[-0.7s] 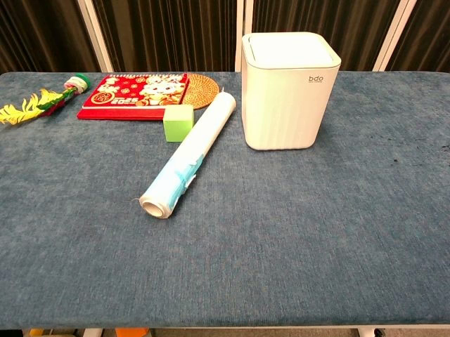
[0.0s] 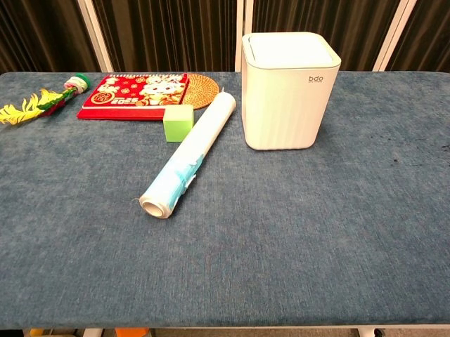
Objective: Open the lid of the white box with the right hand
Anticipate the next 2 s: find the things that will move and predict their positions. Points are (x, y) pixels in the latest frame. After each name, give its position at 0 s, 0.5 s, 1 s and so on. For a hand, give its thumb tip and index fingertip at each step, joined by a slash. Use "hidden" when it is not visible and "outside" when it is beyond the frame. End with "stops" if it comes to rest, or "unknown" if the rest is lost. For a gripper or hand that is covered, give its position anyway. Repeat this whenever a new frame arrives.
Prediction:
white box lid: (290, 49) (288, 49) (286, 43) (288, 20) (283, 21)
right robot hand: outside outside (328, 80)/(299, 49) (374, 51)/(351, 8) outside

